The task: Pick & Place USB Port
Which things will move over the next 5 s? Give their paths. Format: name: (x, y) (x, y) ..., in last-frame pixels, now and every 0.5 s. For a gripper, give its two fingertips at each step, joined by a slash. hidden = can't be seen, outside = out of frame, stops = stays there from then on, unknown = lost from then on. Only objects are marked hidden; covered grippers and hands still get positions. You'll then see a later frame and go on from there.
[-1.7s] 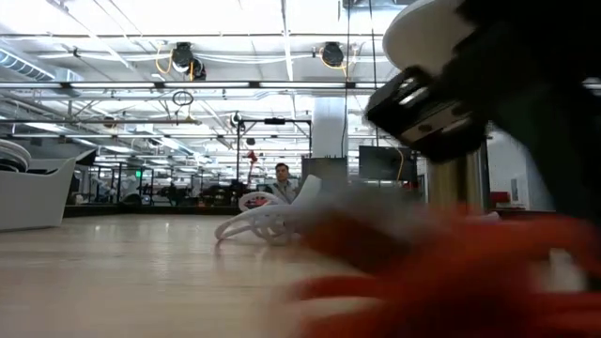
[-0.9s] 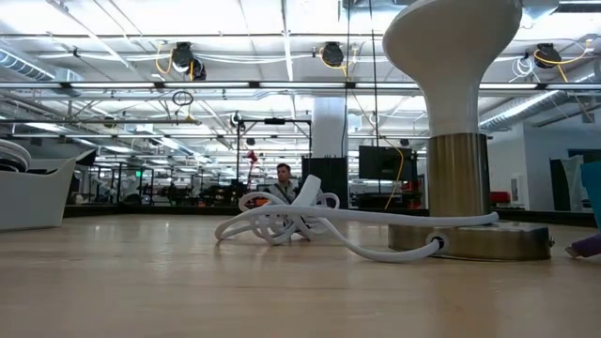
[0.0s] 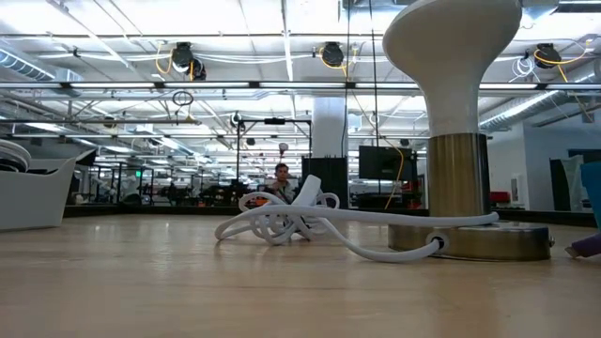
purple coiled cable: (588, 247) (588, 247) (588, 247) (588, 247) (588, 247) (586, 247) (581, 246) (586, 252) (575, 262) (568, 265) (567, 265)
teal bin: (593, 193) (593, 193) (593, 193) (593, 193) (593, 193) (593, 193) (593, 193) (593, 193) (584, 197) stops
robot's left gripper: outside outside outside outside outside outside outside outside outside (169, 41)/(169, 38) outside

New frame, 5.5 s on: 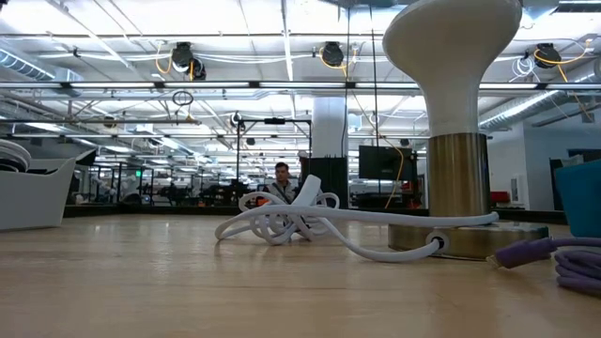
light blue coiled cable: (362, 2) (345, 3) (350, 2) hidden hidden hidden (359, 4) (336, 7) (304, 9) (200, 19) (54, 49)
robot's left gripper: outside outside outside outside outside outside outside outside outside outside (31, 2)/outside

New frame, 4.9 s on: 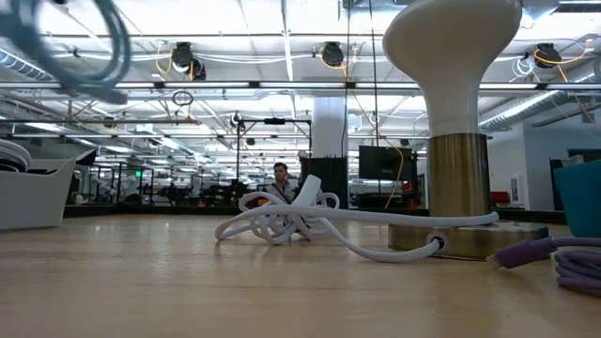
light blue coiled cable: (62, 42) (23, 77) (12, 93) (18, 97) (25, 101) (27, 107) (28, 117) (33, 123) (42, 125) (54, 133) (68, 141)
white bin with handles: (32, 195) (32, 195) (36, 195) (43, 196) (50, 196) (52, 196) (52, 196) (54, 195) (58, 193) (69, 192) (81, 192)
robot's left gripper: (69, 1)/outside outside outside outside outside outside (20, 91)/(27, 93) (17, 99)/(19, 99) (40, 100)/(41, 100) (91, 105)/(93, 106) (121, 107)/(123, 109)

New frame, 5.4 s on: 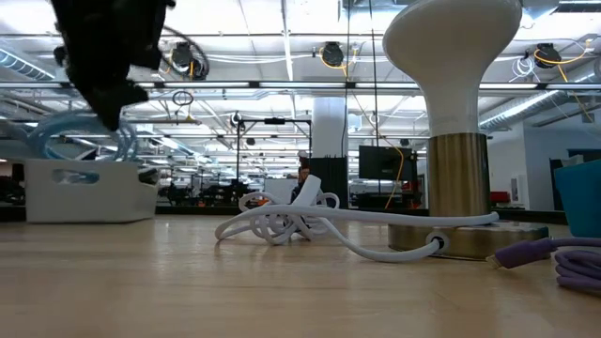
light blue coiled cable: (79, 148) (78, 160) (82, 165) (83, 166) (83, 166) (80, 171) (84, 170) (86, 168) (86, 170) (86, 175) (86, 178)
robot's left gripper: (106, 123)/(108, 126) (105, 143)/(114, 153) (114, 106)/(118, 107) (52, 121)/(52, 121) (42, 141)/(42, 141) (66, 145)/(66, 145) (80, 160)/(80, 160) (73, 127)/(73, 127) (76, 155)/(76, 155) (93, 177)/(93, 177) (92, 178)/(92, 178)

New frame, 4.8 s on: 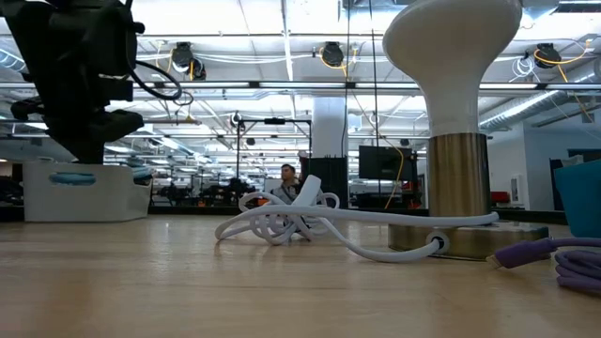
robot's left gripper: (93, 179)/(93, 179) (99, 133)/(100, 133) (140, 145)/(140, 145) (211, 148)/(211, 148) (116, 50)/(116, 50) (104, 32)/(104, 32) (96, 28)/(96, 28) (92, 28)/(92, 28) (94, 45)/(94, 45) (95, 52)/(95, 52) (94, 59)/(93, 59)

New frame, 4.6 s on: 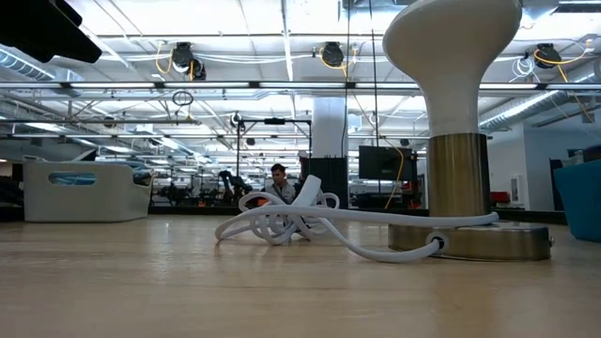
robot's left gripper: (95, 52)/(94, 52) (93, 59)/(93, 59) (92, 64)/(92, 64) (93, 80)/(93, 80) (96, 85)/(96, 85) stops
robot's right gripper: outside outside outside (565, 129)/(565, 129) outside outside outside outside outside outside outside

